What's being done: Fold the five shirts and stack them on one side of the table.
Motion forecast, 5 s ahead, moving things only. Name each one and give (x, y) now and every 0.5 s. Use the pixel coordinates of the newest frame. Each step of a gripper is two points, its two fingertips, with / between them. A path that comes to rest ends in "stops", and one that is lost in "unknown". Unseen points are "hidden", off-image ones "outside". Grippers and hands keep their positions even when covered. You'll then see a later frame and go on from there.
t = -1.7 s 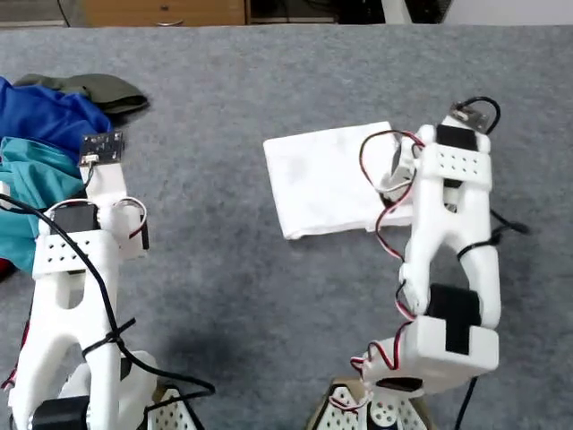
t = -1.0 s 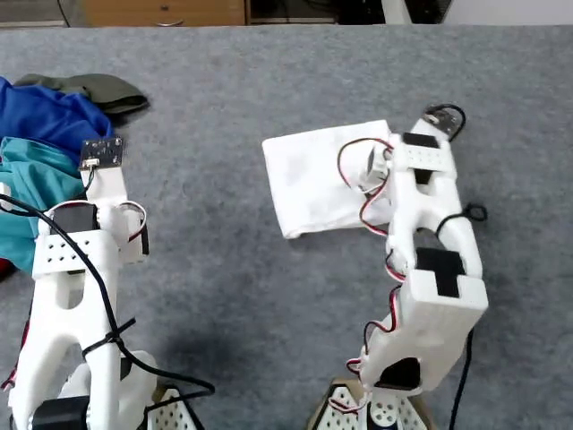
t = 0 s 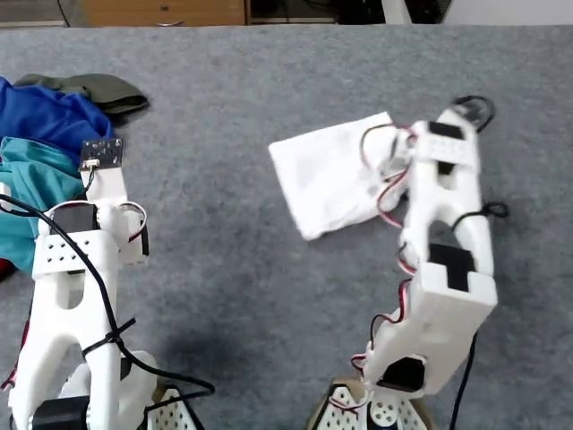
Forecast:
folded white shirt: (344, 175) (428, 186) (462, 193) stops
teal printed T-shirt: (34, 202) (34, 202) (34, 202) (34, 202) (37, 202) (45, 200) (79, 191) (161, 210) (210, 228) stops
left gripper: (113, 253)/(143, 251) (113, 252)/(143, 250) (75, 236)/(107, 228) (25, 216)/(51, 203) (22, 203)/(37, 193) (60, 185)/(73, 179) (141, 167)/(154, 166) (247, 206)/(264, 207) (201, 207)/(230, 205) (55, 222)/(87, 212) (34, 248)/(61, 236)
right gripper: (394, 182)/(385, 179) (478, 190)/(469, 186) (515, 192)/(504, 187) (518, 176)/(505, 168) (518, 153)/(503, 141) (517, 151)/(501, 140) (517, 152)/(502, 141) (506, 150)/(489, 139) (415, 141)/(396, 136) (268, 161)/(251, 164) (227, 171)/(217, 174)

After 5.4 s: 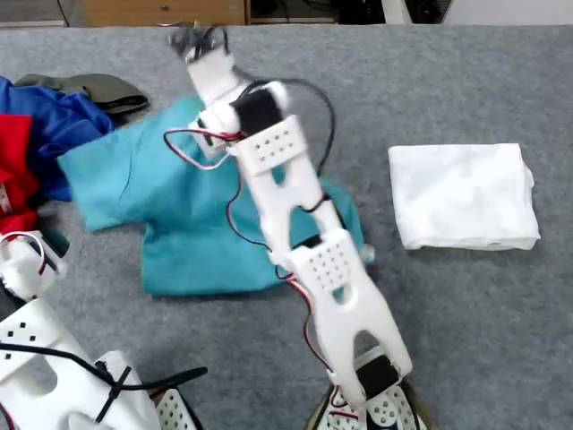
teal printed T-shirt: (213, 202) (273, 125) (229, 130) (225, 159) (220, 187) (220, 187) (219, 188) (218, 189) (231, 199) (250, 218) (265, 234)
left gripper: (35, 249)/(62, 237) (64, 235)/(97, 225) (47, 240)/(75, 230) (43, 244)/(70, 233) (39, 247)/(65, 236) (40, 238)/(68, 227) (39, 241)/(66, 230) (38, 246)/(65, 235) (41, 243)/(69, 232) (48, 237)/(77, 227) (64, 225)/(95, 215)
right gripper: (215, 119)/(205, 123) (271, 38)/(253, 48) (192, 27)/(177, 33) (243, 83)/(231, 87) (294, 140)/(284, 142) (275, 154)/(258, 157) (254, 167)/(239, 170) (232, 179)/(221, 183) (261, 193)/(251, 196) (306, 231)/(296, 234) (347, 259)/(336, 262)

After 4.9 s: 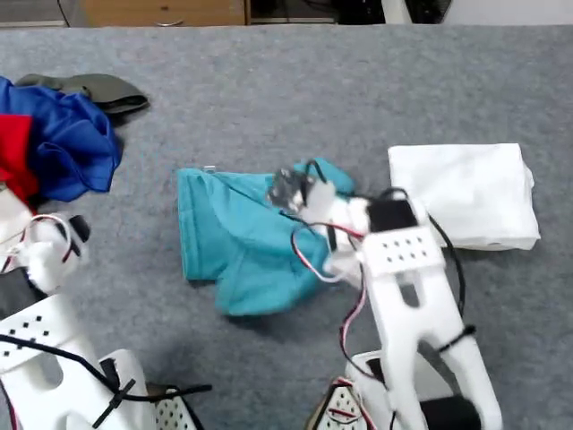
teal printed T-shirt: (265, 233) (266, 240) (267, 245) (267, 245) (264, 245) (261, 246) stops
left gripper: (53, 233)/(83, 222) (111, 195)/(144, 184) (160, 172)/(195, 164) (168, 199)/(189, 198) (158, 235)/(168, 235) (149, 254)/(170, 254) (146, 250)/(182, 248) (146, 208)/(181, 197) (149, 179)/(180, 164) (158, 183)/(184, 170) (172, 181)/(192, 166)
right gripper: (342, 262)/(332, 265) (365, 247)/(349, 252) (381, 226)/(359, 232) (366, 194)/(346, 201) (375, 177)/(355, 183) (383, 165)/(363, 170) (383, 158)/(362, 163) (370, 163)/(349, 167) (362, 167)/(341, 170) (367, 166)/(344, 167) (368, 169)/(346, 169)

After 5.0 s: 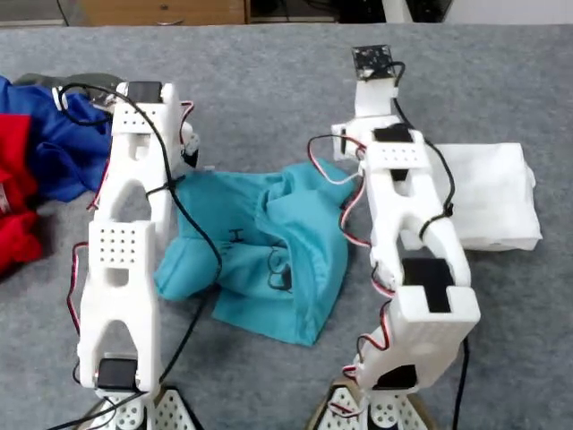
teal printed T-shirt: (260, 247) (260, 247) (253, 244) (247, 241) (234, 236) (230, 236) (230, 235) (240, 219) (255, 208) stops
left gripper: (172, 181)/(192, 166) (181, 182)/(192, 172) (169, 176)/(179, 168) (157, 171)/(166, 165) (135, 168)/(143, 164) (130, 169)/(138, 165) stops
right gripper: (368, 169)/(346, 169) (368, 170)/(346, 170) (355, 163)/(333, 165) (343, 156)/(320, 159) (291, 176)/(270, 181) (247, 216)/(232, 222) (248, 216)/(237, 220) (327, 180)/(318, 182) (413, 179)/(402, 176) (387, 161)/(368, 161) (345, 186)/(326, 187)

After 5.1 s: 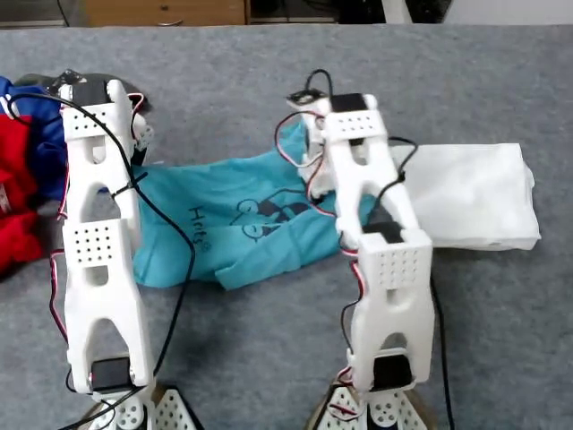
teal printed T-shirt: (257, 208) (259, 213) (262, 219) (264, 223) (265, 223) (268, 225) (271, 227) (272, 228) (274, 232) (277, 239) (279, 246)
left gripper: (130, 169)/(138, 165) (129, 169)/(137, 165) (129, 169)/(137, 165) (128, 169)/(136, 165) (128, 169)/(136, 165) (129, 169)/(137, 165) (129, 169)/(137, 165) (128, 169)/(136, 165) (125, 171)/(134, 166) (122, 173)/(132, 169) (119, 176)/(131, 172)
right gripper: (337, 193)/(319, 195) (370, 216)/(352, 215) (404, 238)/(386, 236) (411, 248)/(392, 245) (335, 217)/(317, 220) (361, 224)/(350, 226) (392, 243)/(377, 242) (361, 216)/(342, 217) (343, 202)/(324, 204) (358, 209)/(339, 212) (373, 217)/(354, 219)

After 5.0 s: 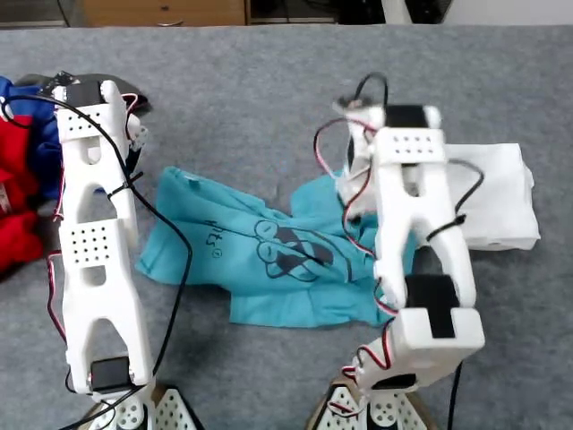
left gripper: (119, 176)/(131, 172) (119, 176)/(131, 172) (121, 176)/(132, 173) (127, 176)/(138, 172) (129, 175)/(141, 171) (129, 175)/(141, 171) (129, 175)/(141, 171) (128, 175)/(140, 171) (128, 175)/(140, 171) (144, 172)/(161, 163) (159, 170)/(183, 156)
right gripper: (373, 217)/(354, 219) (368, 160)/(349, 162) (355, 160)/(339, 161) (363, 173)/(348, 174) stops

